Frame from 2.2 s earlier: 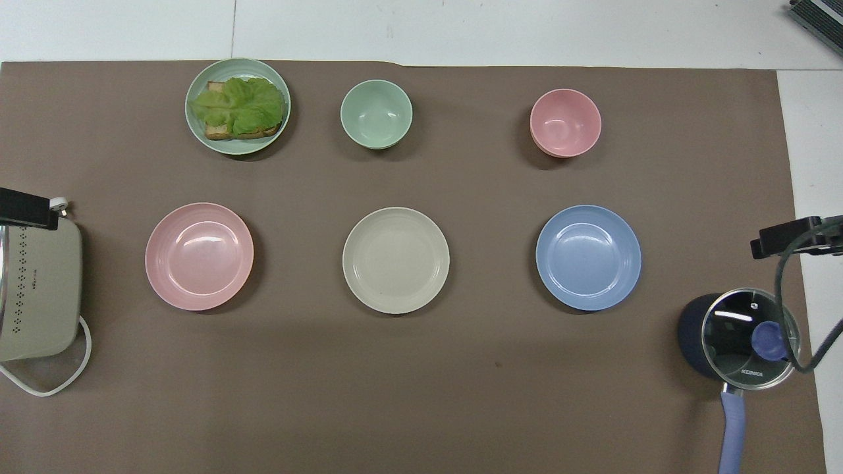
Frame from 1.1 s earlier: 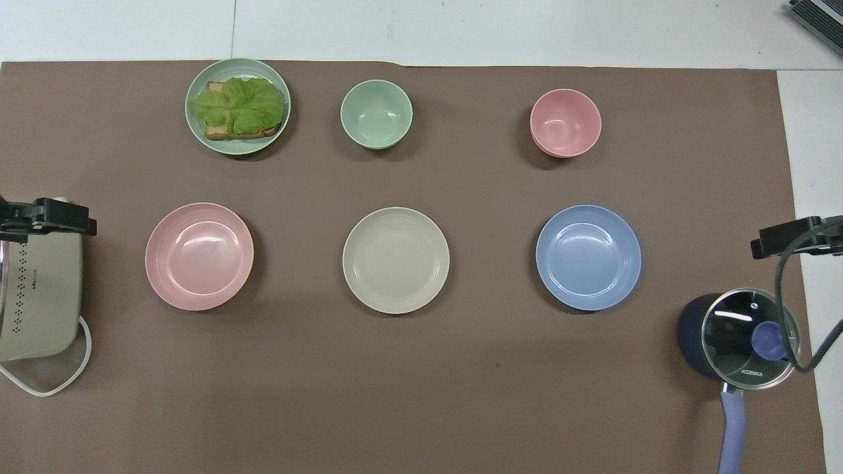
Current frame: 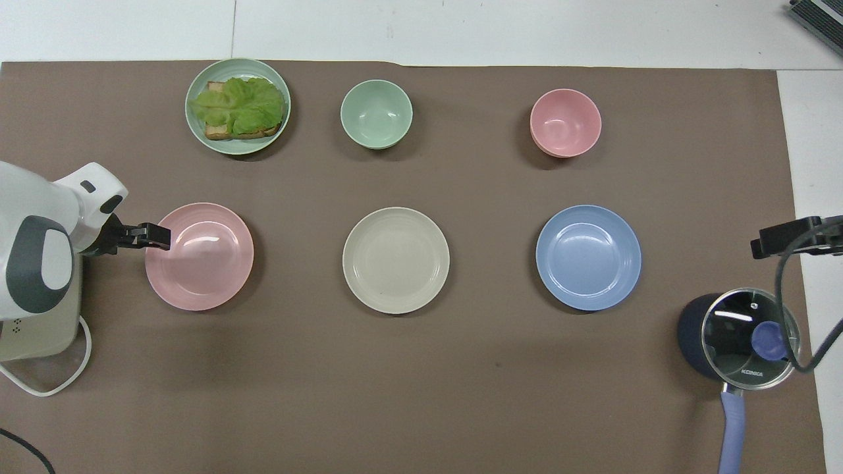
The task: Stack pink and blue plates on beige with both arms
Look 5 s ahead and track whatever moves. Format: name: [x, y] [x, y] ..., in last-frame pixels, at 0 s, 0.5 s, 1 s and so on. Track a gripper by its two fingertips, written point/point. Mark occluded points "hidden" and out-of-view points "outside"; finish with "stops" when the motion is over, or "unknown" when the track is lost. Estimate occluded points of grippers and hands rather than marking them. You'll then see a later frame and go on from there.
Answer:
pink plate: [199, 255] [199, 255] [200, 259] [205, 261] [217, 248] [289, 239] [369, 234] [392, 253] [397, 261] stops
robot's left gripper: [161, 240]/[111, 245] [166, 257]/[117, 262] [161, 265]/[134, 269] [148, 267]/[145, 268] [153, 256]/[151, 257] [223, 244]/[221, 245] [307, 247]/[305, 247] [342, 270]/[340, 271] [346, 270]/[344, 271] [352, 268]/[341, 272] [364, 254]/[320, 270]
robot's right gripper: [835, 246]/[759, 249] [835, 246]/[759, 249] [835, 246]/[759, 249] [835, 246]/[759, 249] [835, 246]/[760, 249] [836, 246]/[761, 249] [834, 237]/[759, 242] [830, 233]/[756, 238] [829, 235]/[756, 240] [798, 223]/[730, 228] [791, 227]/[724, 232]

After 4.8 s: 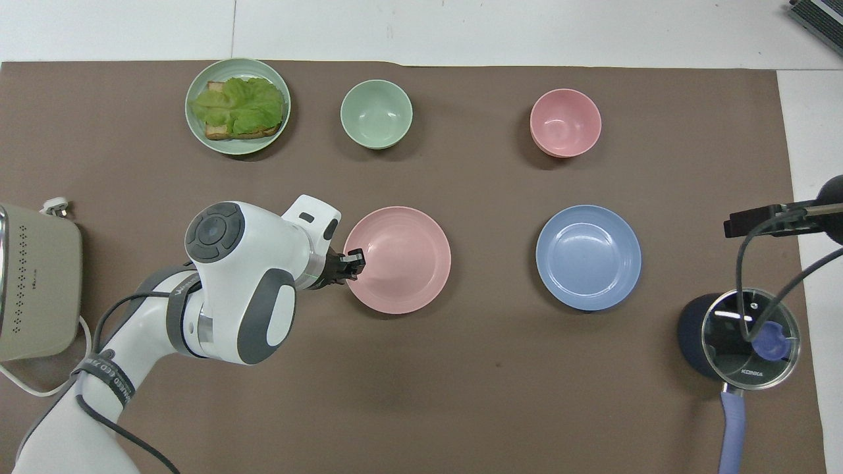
blue plate: [589, 257] [589, 257] [589, 257] [589, 257] [589, 257] [588, 257] [585, 257] [591, 250] [615, 253] [610, 258] [566, 258]
robot's left gripper: [359, 263]/[331, 274] [346, 230]/[301, 247] [227, 192]/[172, 206] [135, 198]/[74, 206] [72, 215]/outside [71, 239]/outside [63, 239]/outside stops
robot's right gripper: [792, 226]/[725, 230] [788, 231]/[722, 234] [727, 225]/[671, 228] [684, 245]/[636, 247] [661, 260]/[617, 262] [648, 263]/[619, 264] [634, 260]/[628, 260] [647, 245]/[644, 245] [680, 251]/[677, 251] [674, 258]/[670, 258] [599, 259]/[596, 259]

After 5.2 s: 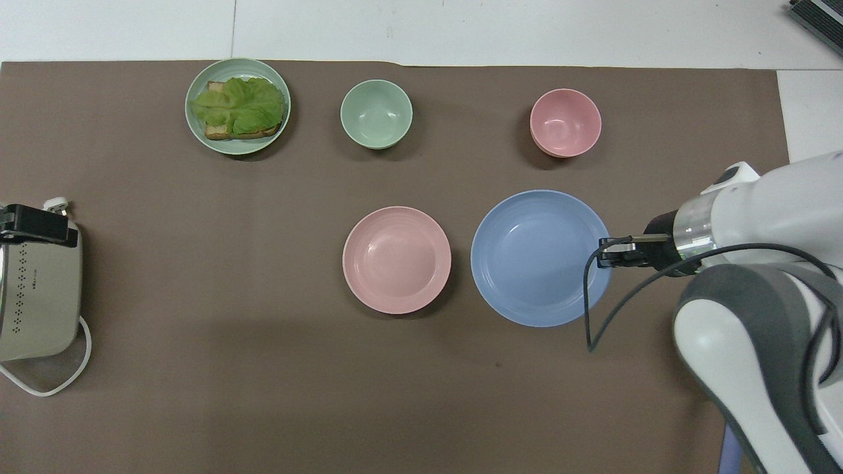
blue plate: [541, 258] [426, 243] [407, 248] [395, 252] stops
robot's right gripper: [548, 255]/[544, 255] [485, 248]/[482, 248] [458, 255]/[455, 255] [449, 255]/[446, 255] [449, 255]/[446, 255] [452, 256]/[445, 255] [473, 244]/[428, 240] [551, 216]/[500, 210] [650, 217]/[594, 204] [748, 234]/[683, 222] [810, 243]/[734, 232]

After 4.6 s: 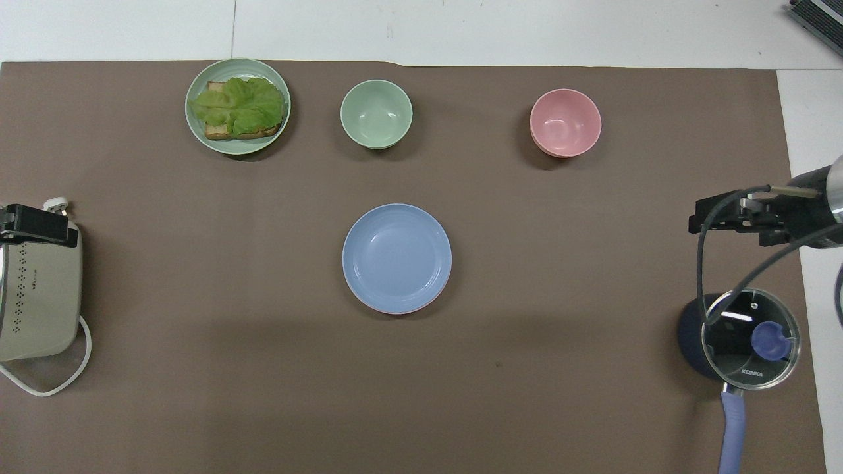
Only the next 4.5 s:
robot's right gripper: [763, 236]/[696, 225] [811, 246]/[735, 235] [833, 252]/[753, 247] [828, 256]/[749, 250] [827, 258]/[748, 252] [825, 258]/[746, 254] [829, 260]/[750, 255] [832, 253]/[752, 249] stops

